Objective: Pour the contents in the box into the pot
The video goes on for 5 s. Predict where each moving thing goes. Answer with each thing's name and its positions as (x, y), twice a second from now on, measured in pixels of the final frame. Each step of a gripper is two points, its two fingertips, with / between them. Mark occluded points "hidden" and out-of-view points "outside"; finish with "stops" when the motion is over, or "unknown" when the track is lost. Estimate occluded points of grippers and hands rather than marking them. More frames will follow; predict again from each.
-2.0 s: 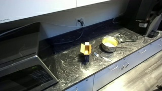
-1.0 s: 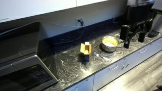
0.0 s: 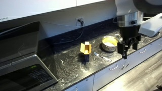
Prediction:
gripper: (134, 49)/(124, 57) (125, 59)/(122, 71) (120, 61)/(123, 75) (120, 61)/(124, 74) (110, 57)/(117, 68) (99, 56)/(108, 64) (91, 59)/(101, 62) (87, 62)/(97, 62) (87, 61)/(97, 61) (85, 61)/(95, 61) (83, 60)/(93, 59)

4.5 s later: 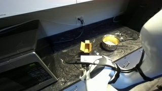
open blue cardboard box: (87, 51) (87, 51) (87, 51) (87, 51) (86, 50) (90, 48) (98, 42) (105, 39) (108, 38) (108, 37) (108, 37)
gripper: (85, 61)/(95, 61) (83, 60)/(93, 59) (82, 59)/(91, 58) (83, 59)/(91, 58) (84, 57)/(88, 57) (87, 56)/(91, 56) (93, 50)/(98, 51) (101, 46)/(105, 48) (102, 44)/(106, 47) (101, 43)/(105, 46) (101, 38)/(105, 42)

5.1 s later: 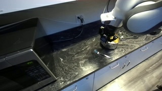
open blue cardboard box: (108, 36) (108, 36) (108, 36) (109, 35) (111, 33) (112, 31) (112, 30) (112, 29) (112, 29) (112, 30) (110, 32)
gripper: (101, 39)/(105, 42) (101, 38)/(104, 42) (101, 35)/(104, 38) (101, 33)/(105, 37) (103, 31)/(106, 35) (105, 29)/(108, 32) (105, 27)/(108, 30) (105, 26)/(108, 29) (105, 25)/(108, 29) (105, 26)/(108, 29) (103, 31)/(106, 34)

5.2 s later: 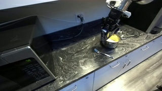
open blue cardboard box: (110, 33) (106, 33) (103, 32) (96, 35) (92, 38) (89, 42) (86, 45) stops
gripper: (102, 31)/(106, 34) (100, 32)/(105, 35) (97, 35)/(102, 37) (91, 40)/(96, 41) (87, 45)/(91, 45) (85, 50)/(89, 50) (83, 51)/(89, 51) (80, 53)/(89, 53) (81, 52)/(91, 52) (88, 47)/(101, 48) (95, 40)/(110, 40)

